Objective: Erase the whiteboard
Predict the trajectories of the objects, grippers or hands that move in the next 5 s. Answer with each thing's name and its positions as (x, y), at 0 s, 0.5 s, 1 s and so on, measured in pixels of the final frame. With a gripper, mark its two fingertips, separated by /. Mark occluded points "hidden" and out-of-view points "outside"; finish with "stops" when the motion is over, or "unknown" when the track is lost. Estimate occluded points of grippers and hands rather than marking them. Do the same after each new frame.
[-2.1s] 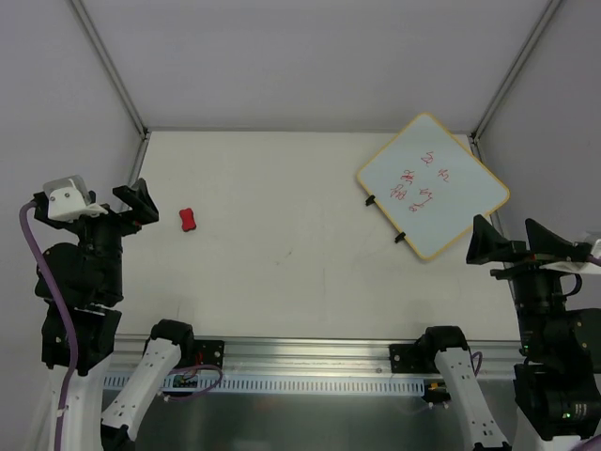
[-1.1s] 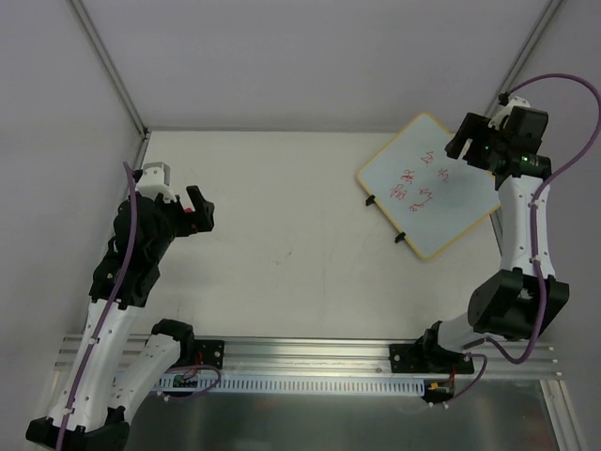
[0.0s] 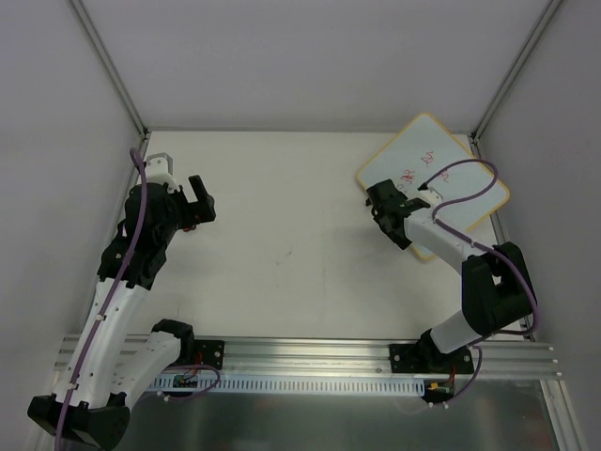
yellow-framed whiteboard: (431, 186) (431, 186) (431, 186) (406, 185) (340, 187) (325, 209) stops
robot's left gripper: (175, 204)/(211, 197) (176, 206)/(212, 200) (176, 206)/(212, 200) (177, 210)/(213, 203) (176, 212)/(212, 205) (177, 214)/(212, 206) (178, 214)/(211, 204) (167, 222)/(196, 209) (175, 221)/(193, 213) (182, 218)/(191, 214) (184, 217)/(190, 215)
robot's right gripper: (389, 222)/(405, 237) (395, 232)/(406, 244) (399, 238)/(400, 240) (375, 237)/(377, 239) (340, 252)/(344, 252) (338, 274)/(349, 271) (343, 250)/(368, 244) (374, 232)/(404, 228) (382, 234)/(412, 231) stops

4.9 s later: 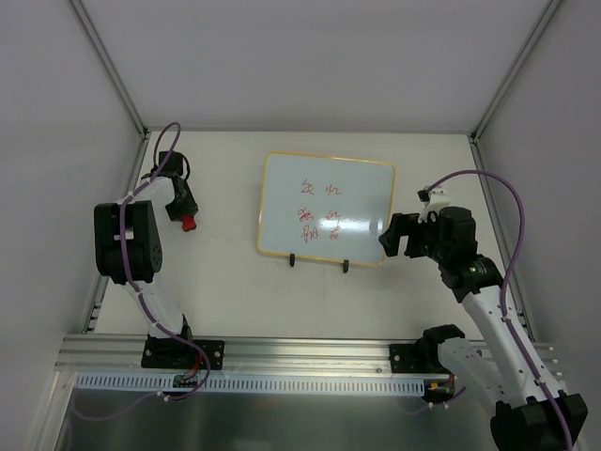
red eraser: (188, 220) (190, 220) (215, 200) (264, 190) (285, 184) hidden hidden hidden hidden hidden hidden
robot's left gripper: (183, 218)/(191, 215) (186, 216)/(192, 214) (213, 195)/(219, 194) (268, 176)/(274, 177) (290, 178)/(296, 179) (305, 190)/(312, 192) (310, 194)/(316, 196) (286, 170)/(292, 171) (325, 189)/(331, 192) (332, 200)/(338, 203) (280, 194)/(286, 196)
robot's right gripper: (381, 237)/(411, 234) (381, 220)/(407, 222) (375, 218)/(397, 221) (375, 221)/(392, 222) (376, 222)/(391, 222) (377, 228)/(383, 228) (374, 238)/(379, 237) stops

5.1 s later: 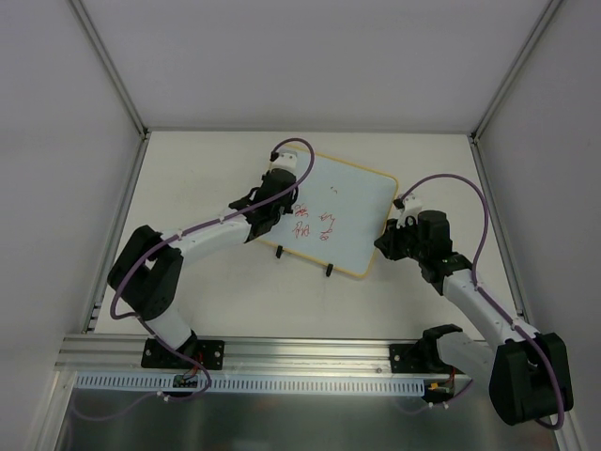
robot's left gripper: (280, 194)/(286, 196) (316, 186)/(322, 188) (341, 201)/(346, 205) (308, 173)/(314, 176) (340, 196)/(345, 201) (312, 173)/(317, 176) (292, 187)/(298, 190) (307, 217)/(313, 218) (282, 201)/(288, 201) (303, 209)/(309, 211) (295, 219)/(302, 219)

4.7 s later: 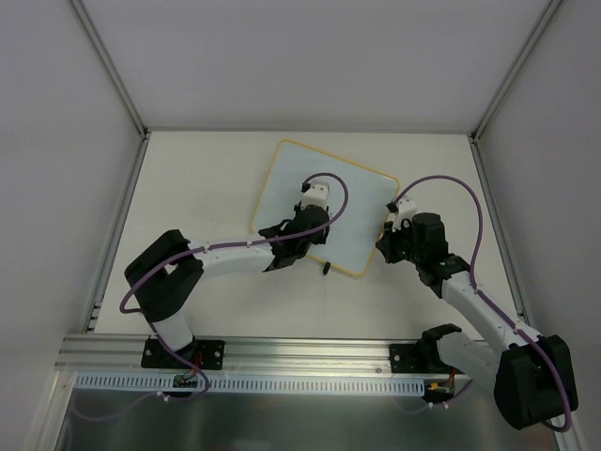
yellow-framed whiteboard: (325, 208) (325, 206) (327, 203) (327, 201) (329, 199) stops
robot's left gripper: (315, 222)/(321, 224) (274, 215)/(281, 215) (301, 222)/(307, 222) (309, 225)/(316, 225) (306, 207)/(312, 208) (326, 216)/(332, 219) (316, 215)/(322, 217) (311, 210)/(317, 212) (317, 197)/(322, 199) (341, 205)/(347, 208) (315, 200)/(320, 202)
robot's right gripper: (377, 244)/(377, 244) (375, 243)/(375, 243) (375, 244)/(375, 244) (374, 245)/(374, 245) (373, 247)/(373, 247) (372, 247)/(384, 244) (387, 198)/(407, 196) (387, 198)/(398, 198) (387, 200)/(391, 199) stops

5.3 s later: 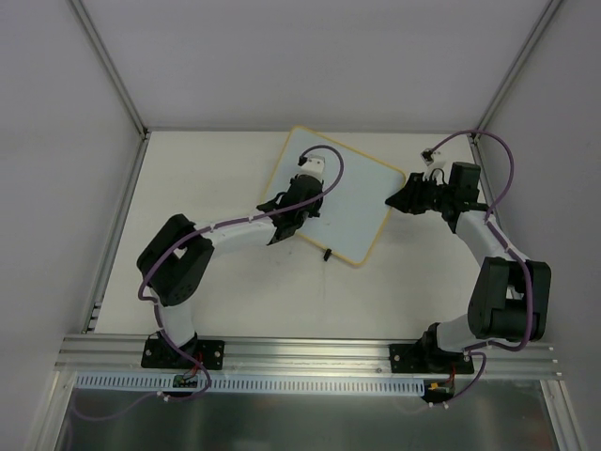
red eraser: hidden hidden hidden hidden hidden hidden (189, 201) (175, 204) stops
robot's left gripper: (311, 198)/(317, 200) (345, 230)/(351, 233) (299, 208)/(305, 208) (303, 205)/(309, 206) (298, 207)/(304, 208) (223, 185)/(229, 184) (183, 200)/(188, 198) (165, 205)/(188, 194) (147, 179)/(178, 163) (107, 177)/(150, 162) (91, 178)/(138, 165)
robot's right gripper: (387, 201)/(391, 200) (388, 201)/(392, 200) (388, 201)/(392, 200) (388, 202)/(392, 201) (388, 202)/(392, 201) (387, 205)/(410, 202) (414, 202)/(447, 203) (432, 216)/(470, 220) (450, 210)/(492, 216) (484, 207)/(537, 213) (499, 210)/(557, 216)

